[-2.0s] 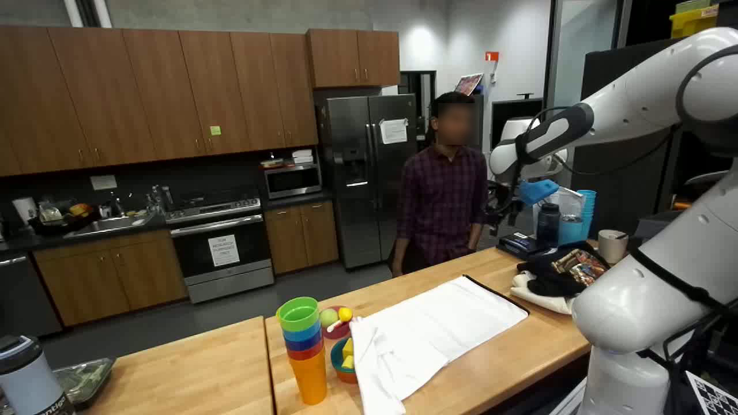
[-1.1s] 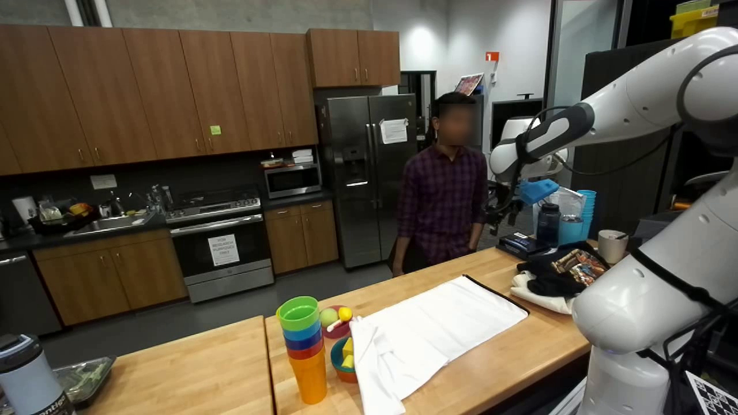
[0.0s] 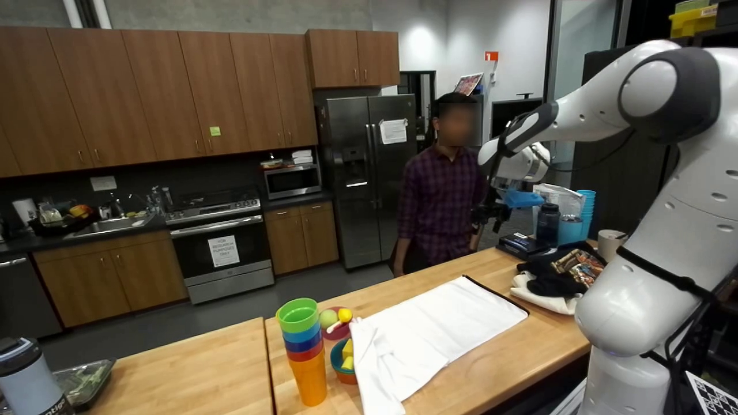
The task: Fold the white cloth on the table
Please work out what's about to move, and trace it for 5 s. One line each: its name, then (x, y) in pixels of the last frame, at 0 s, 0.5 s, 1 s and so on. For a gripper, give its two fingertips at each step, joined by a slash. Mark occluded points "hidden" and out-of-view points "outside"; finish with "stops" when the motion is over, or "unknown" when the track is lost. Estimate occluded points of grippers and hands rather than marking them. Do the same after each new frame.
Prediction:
gripper: (495, 233)/(476, 235) (493, 234)/(474, 236) (493, 234)/(474, 236) (493, 234)/(474, 236) (471, 242)/(450, 237) (425, 238)/(405, 225) (409, 246)/(387, 230) (425, 266)/(401, 253) (406, 271)/(383, 258) (361, 294)/(334, 290) (369, 301)/(341, 300)

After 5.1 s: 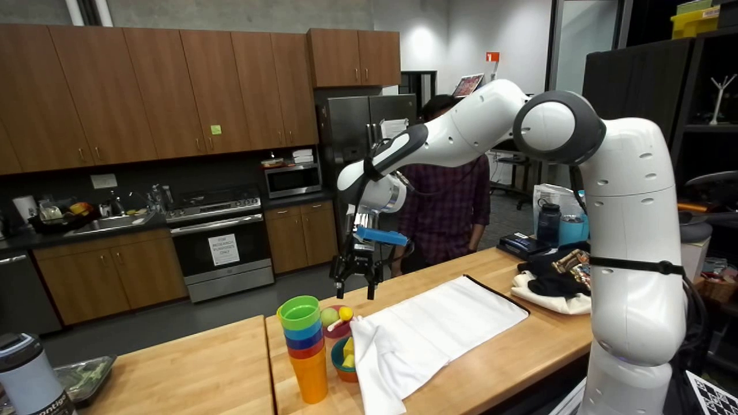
gripper: (369, 301)/(341, 300) (369, 301)/(341, 300) (376, 299)/(351, 305) (385, 300)/(361, 308) (386, 303)/(361, 311) (390, 305)/(363, 314) (396, 315)/(371, 329) (396, 316)/(371, 330) (395, 316)/(371, 330) (399, 317)/(374, 332) (396, 324)/(369, 336)

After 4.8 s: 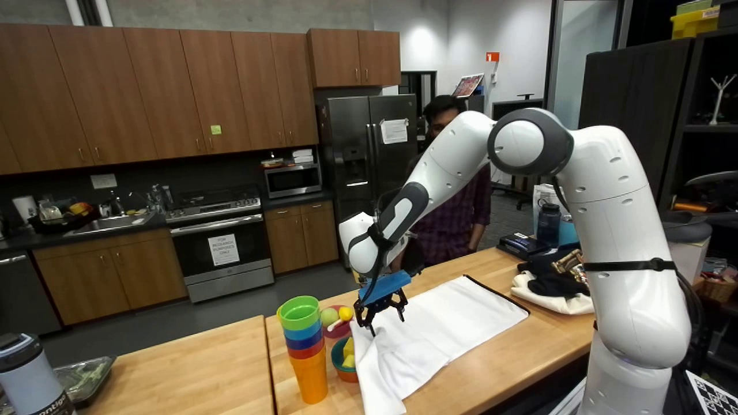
gripper: (401, 321)/(375, 335) (388, 325)/(361, 336) (384, 341)/(357, 347) (382, 351)/(373, 352) (384, 352)/(380, 353) (390, 348)/(377, 351) (393, 321)/(366, 328) (375, 323)/(345, 333) (375, 346)/(345, 357) (371, 346)/(348, 354) (362, 347)/(356, 349)

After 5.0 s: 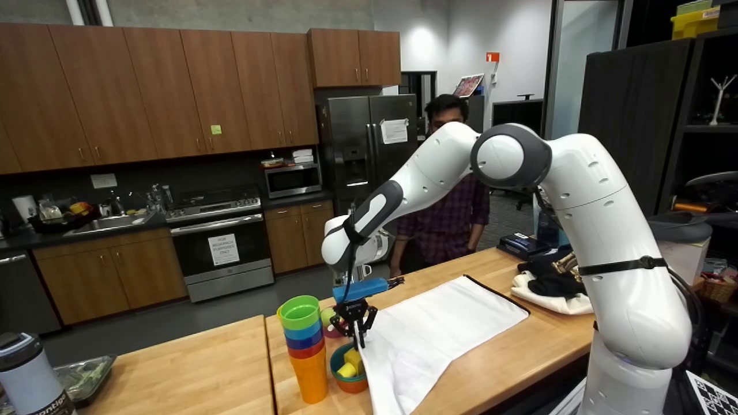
white cloth: (431, 333) (432, 333) (432, 330) (432, 324) (435, 324) (445, 325) (463, 313) (471, 308) stops
gripper: (362, 347)/(356, 349) (361, 347)/(361, 347) (391, 317)/(391, 317) (434, 274)/(434, 274) (470, 272)/(469, 272) (500, 272)/(500, 273) (518, 235)/(518, 236) (518, 231)/(511, 235) (518, 232)/(508, 239) (464, 249)/(445, 256) (430, 267)/(414, 279)

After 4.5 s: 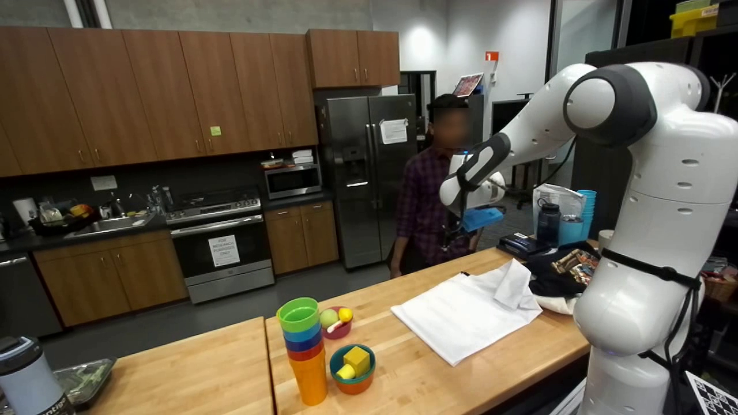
gripper: (468, 247)/(449, 255) (430, 266)/(415, 278) (430, 267)/(414, 280) (425, 282)/(409, 295) (418, 315)/(400, 333) (424, 316)/(404, 334) (429, 312)/(408, 329) (432, 319)/(410, 335) (426, 323)/(410, 334) (420, 327)/(419, 328) (406, 324)/(406, 325)

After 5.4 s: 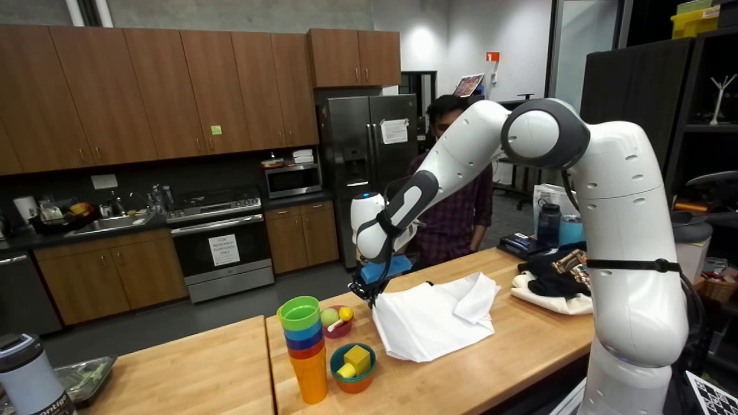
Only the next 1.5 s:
white cloth: (434, 317) (414, 319) (430, 309) (442, 302)
gripper: (372, 307)/(372, 307) (367, 291)/(367, 291) (430, 261)/(429, 261) (456, 257)/(455, 257)

